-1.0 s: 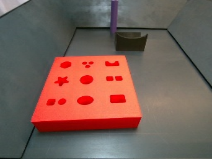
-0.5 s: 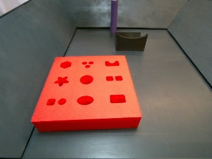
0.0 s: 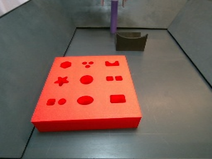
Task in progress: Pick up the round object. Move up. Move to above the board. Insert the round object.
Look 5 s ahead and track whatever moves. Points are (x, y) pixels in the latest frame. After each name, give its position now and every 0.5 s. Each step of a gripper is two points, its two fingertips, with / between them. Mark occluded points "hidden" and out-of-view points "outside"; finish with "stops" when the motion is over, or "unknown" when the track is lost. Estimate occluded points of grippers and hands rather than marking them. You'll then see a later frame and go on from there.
purple cylinder: (114, 17) (114, 17) (112, 16) (112, 15) (112, 14) (113, 7) (115, 4) (114, 3) (111, 1) (108, 0) (106, 1)
gripper: (123, 6)/(104, 6) (122, 9)/(105, 8) (117, 9)/(110, 9) (118, 7)/(110, 7) (117, 7)/(109, 6) outside outside outside outside outside outside

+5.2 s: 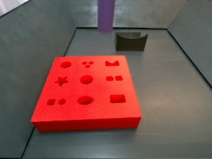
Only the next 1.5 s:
purple cylinder: (106, 1) (97, 31) (84, 49) (84, 54)
gripper: outside (108, 17)/(89, 15) (91, 41)/(75, 39) (94, 52)/(78, 50)

